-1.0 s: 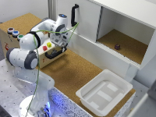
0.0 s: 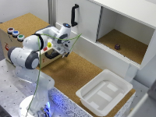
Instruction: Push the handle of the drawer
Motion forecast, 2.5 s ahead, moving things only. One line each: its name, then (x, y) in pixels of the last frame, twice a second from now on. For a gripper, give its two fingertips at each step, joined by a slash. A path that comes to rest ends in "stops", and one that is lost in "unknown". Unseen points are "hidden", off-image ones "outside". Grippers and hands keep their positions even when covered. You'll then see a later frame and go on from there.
gripper: (65, 54)/(58, 49) (64, 55)/(57, 50) (63, 55)/(57, 50) (63, 55)/(58, 51) (61, 53)/(60, 52) (61, 53)/(60, 52)

